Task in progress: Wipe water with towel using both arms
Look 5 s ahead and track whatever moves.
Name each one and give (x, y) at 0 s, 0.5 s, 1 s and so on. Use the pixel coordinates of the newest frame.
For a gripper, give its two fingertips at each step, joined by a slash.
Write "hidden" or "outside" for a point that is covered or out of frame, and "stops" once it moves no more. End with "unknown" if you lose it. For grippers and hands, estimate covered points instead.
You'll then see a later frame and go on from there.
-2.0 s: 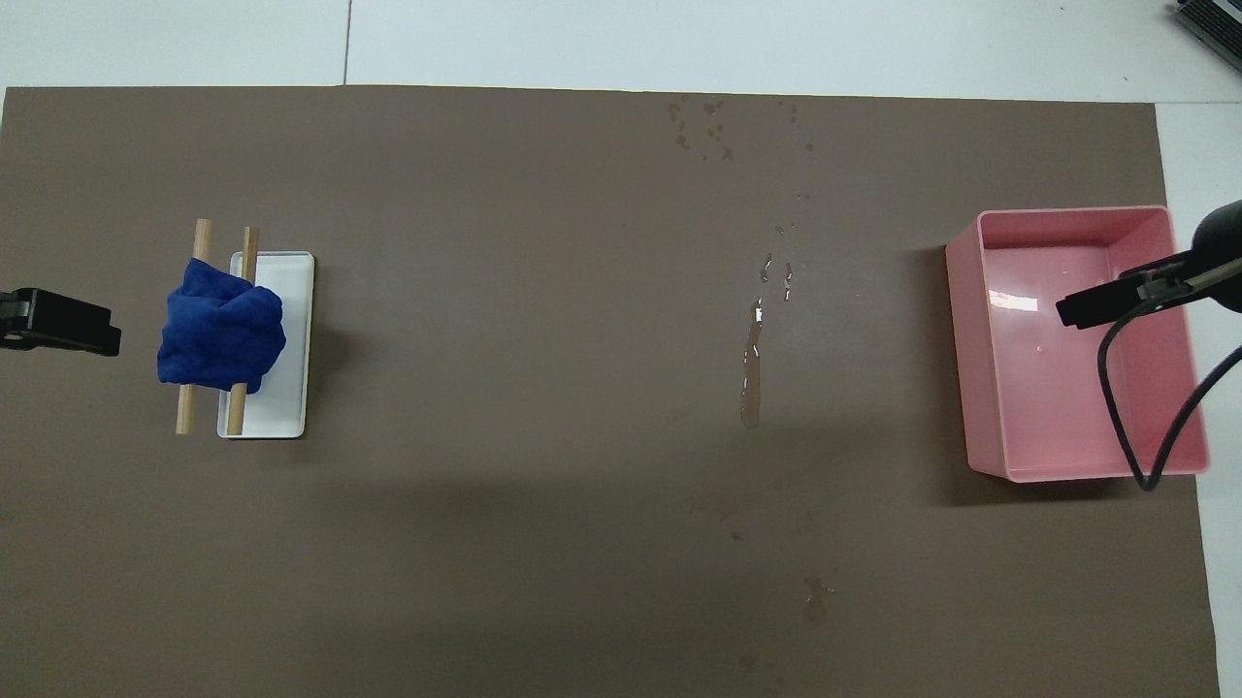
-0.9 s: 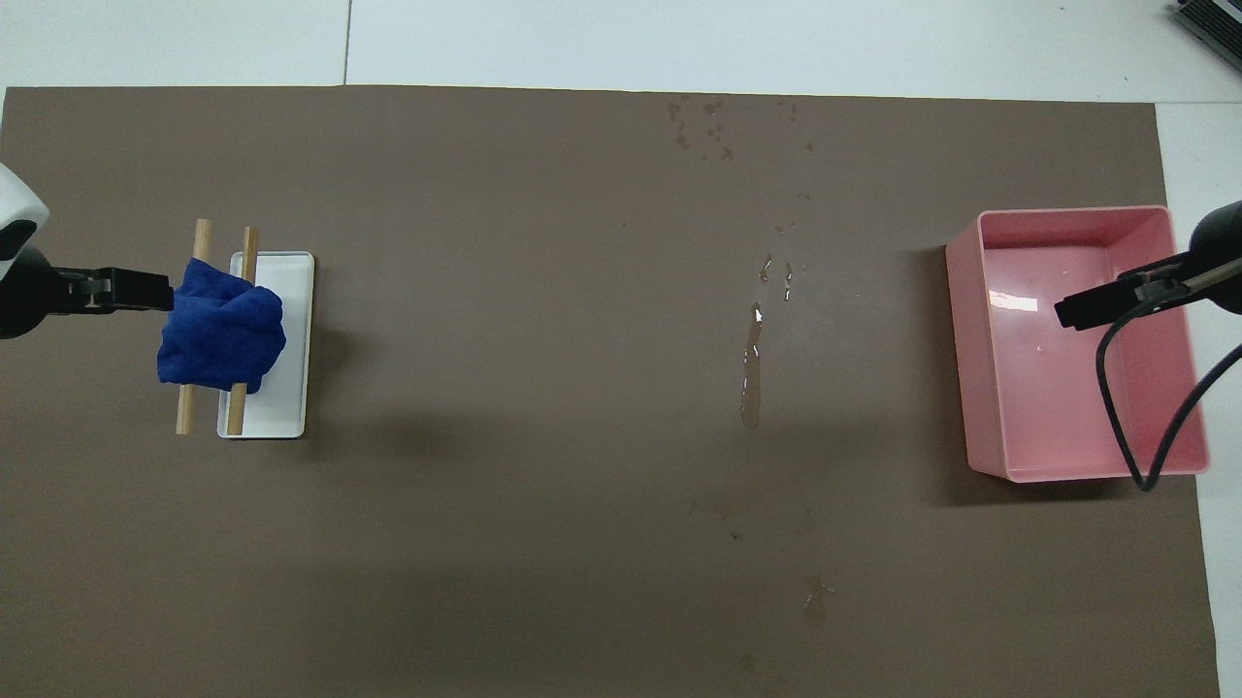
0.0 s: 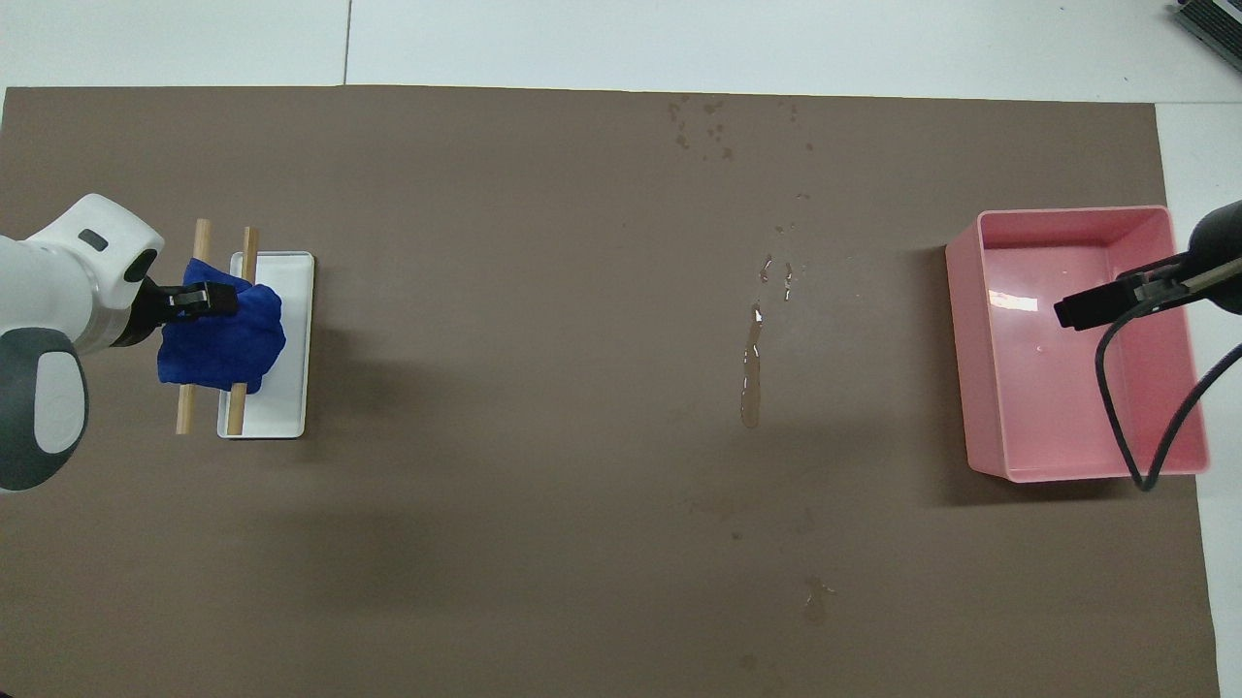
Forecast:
blue towel: (219, 328) (221, 328) (188, 324) (264, 319) (395, 308) (510, 295) (563, 330) (599, 367) (626, 396) (620, 400) (611, 404)
robot's left gripper: (228, 301)/(156, 313) (195, 304)/(181, 306) (162, 293)/(148, 297) (210, 279)/(200, 291) (339, 272)/(338, 288) (454, 267)/(455, 284) (520, 304)/(520, 321) (558, 348)/(558, 365) (580, 372)/(580, 390) (580, 399)/(579, 417) (580, 411)/(579, 429)
robot's right gripper: (1162, 282)/(1067, 313) (1162, 282)/(1067, 313) (1157, 280)/(1064, 315) (1126, 268)/(1043, 329) (1075, 255)/(1008, 337) (880, 297)/(831, 392) (780, 363)/(736, 462) (719, 378)/(676, 481) (678, 382)/(630, 483) (662, 358)/(616, 449) (653, 366)/(620, 432)

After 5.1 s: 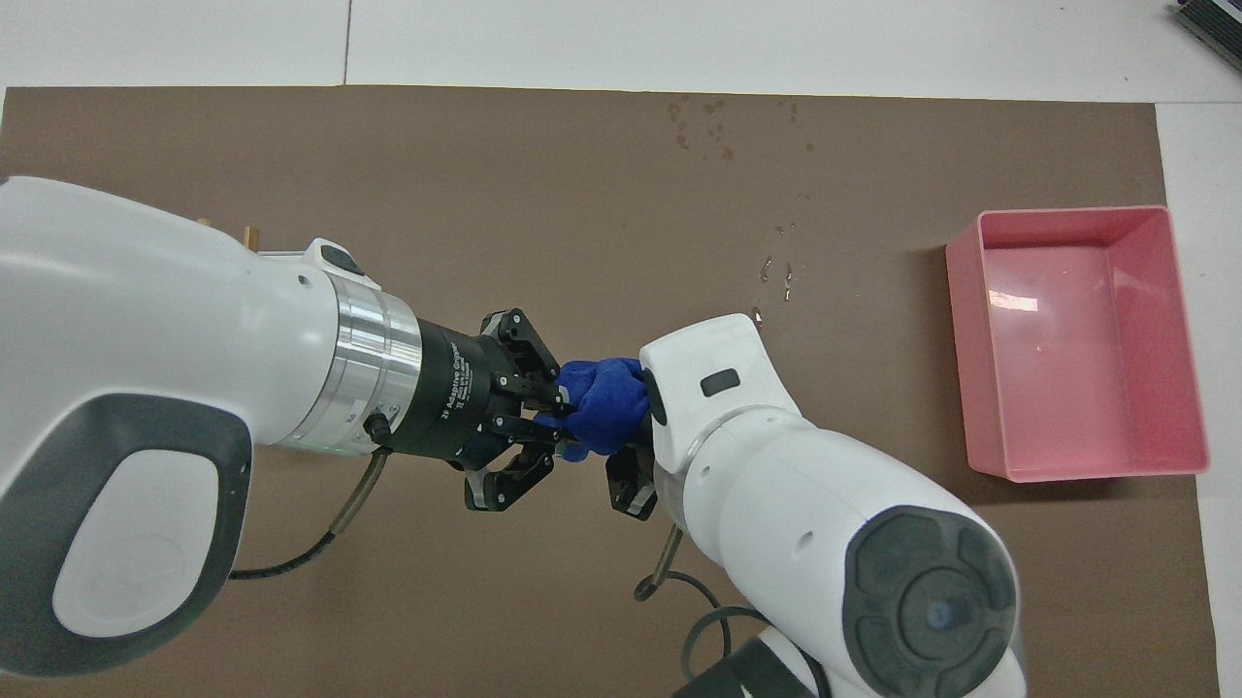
blue towel: (607, 405) (617, 407) (705, 376) (743, 356) (753, 346) (754, 309) (749, 293) (744, 314) (741, 344) (733, 381) (720, 409)
robot's left gripper: (579, 414)/(578, 431) (581, 421)/(580, 438) (541, 382)/(535, 441) (429, 303)/(373, 392) (276, 291)/(185, 334) (201, 313)/(97, 323) (158, 329)/(52, 332) (178, 335)/(74, 332) (183, 339)/(80, 336) stops
robot's right gripper: (648, 376)/(625, 423) (657, 392)/(652, 402) (746, 364)/(742, 373) (786, 343)/(781, 352) (792, 329)/(790, 337) (800, 286)/(798, 293) (788, 271)/(786, 279) (786, 307)/(784, 314) (778, 352)/(774, 359) (765, 401)/(761, 406) (739, 427)/(733, 430)

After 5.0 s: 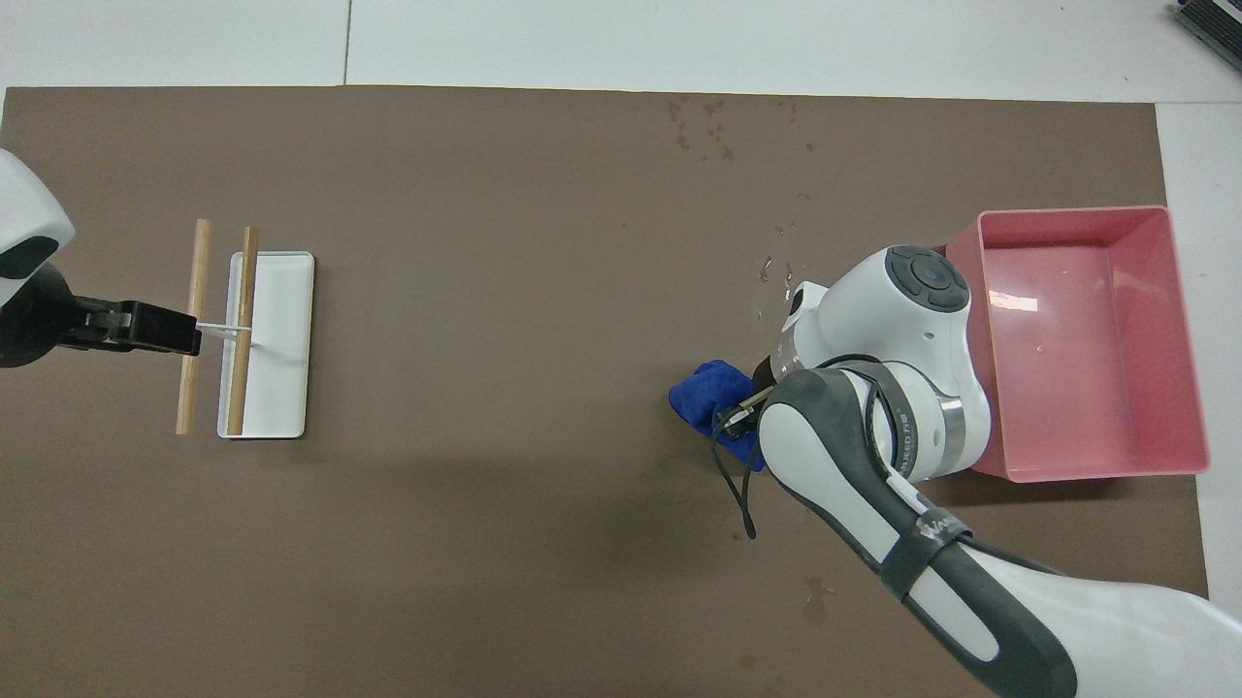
blue towel: (720, 409) (711, 413) (716, 412) (736, 408) (784, 393) (793, 386) (731, 400) (714, 386) (754, 337) (786, 261) (796, 232)
robot's right gripper: (740, 427)/(734, 430) (725, 432)/(719, 433) (759, 437)/(753, 441) (788, 418)/(784, 424) (851, 389)/(848, 396) (860, 386)/(857, 393) (766, 419)/(762, 425) (729, 416)/(723, 421) (801, 326)/(798, 333) (835, 250)/(832, 258) (841, 211)/(838, 219)

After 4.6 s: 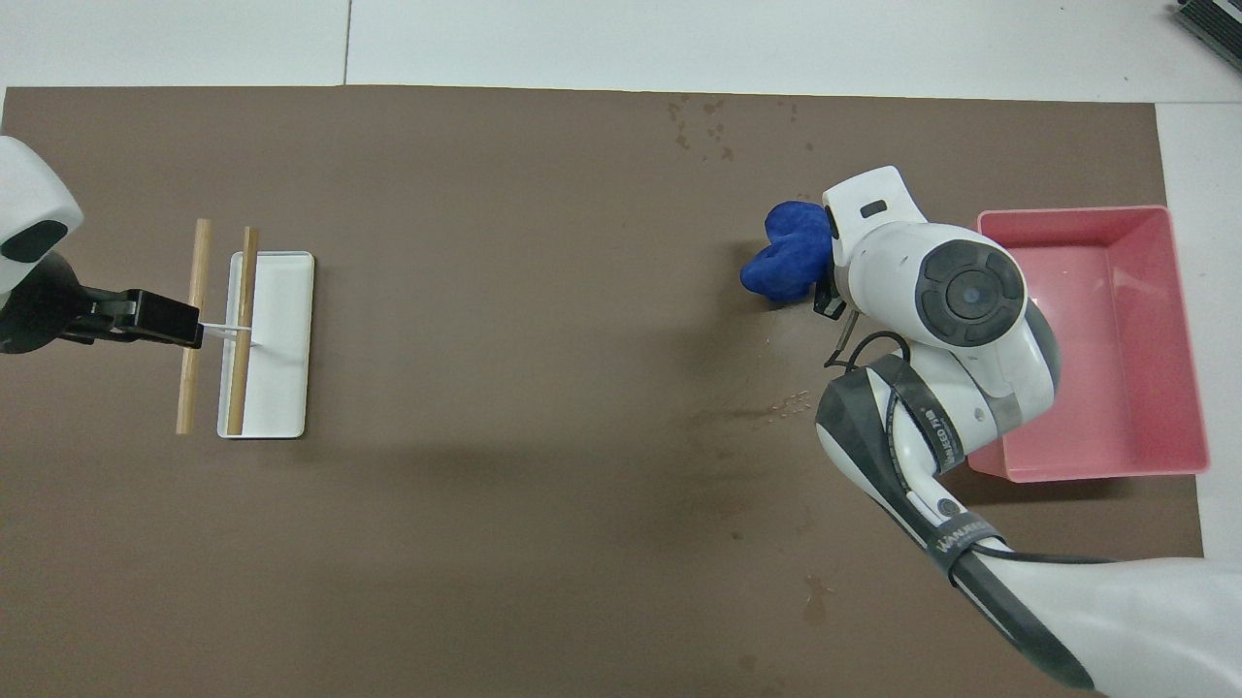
blue towel: (790, 252) (796, 229) (792, 219) (762, 246) (786, 249) (884, 274) (1036, 275) (1070, 290) (1068, 307) (1032, 324) (1032, 324)
robot's right gripper: (835, 247)/(831, 254) (845, 206)/(842, 214) (841, 206)/(837, 213) (800, 251)/(795, 257) (818, 254)/(812, 260) (922, 278)/(917, 284) (1085, 274)/(1081, 283) (1152, 258)/(1150, 267) (1131, 279)/(1124, 309) (1118, 257)/(1093, 333) (1034, 298)/(967, 370)

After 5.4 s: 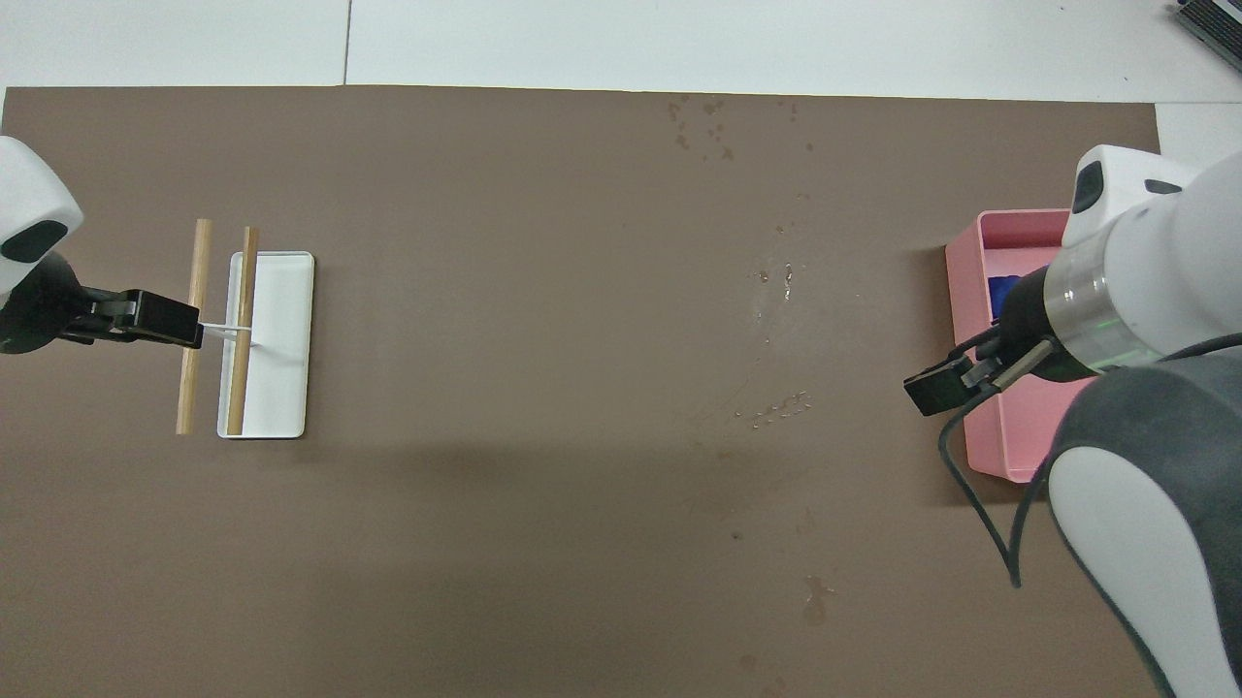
robot's right gripper: (999, 333)/(918, 387) (1024, 322)/(935, 362) (1042, 297)/(953, 329) (1082, 295)/(992, 321) (1096, 293)/(1004, 319) (1093, 294)/(1000, 319) (1112, 292)/(1013, 314) (1114, 289)/(1015, 312) (1108, 291)/(1007, 317) (1110, 291)/(1009, 317) (1131, 292)/(1031, 312)

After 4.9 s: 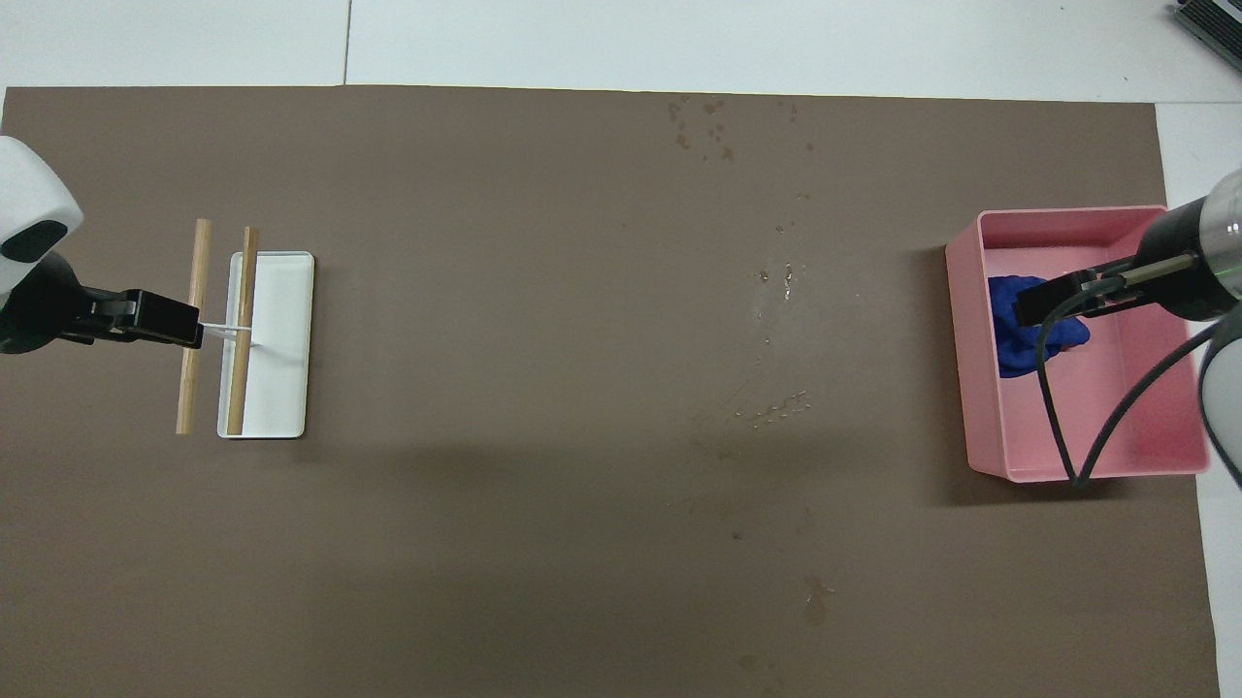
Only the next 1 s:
robot's right gripper: (1125, 292)/(1024, 313) (1160, 293)/(1058, 309) (1182, 295)/(1080, 307)

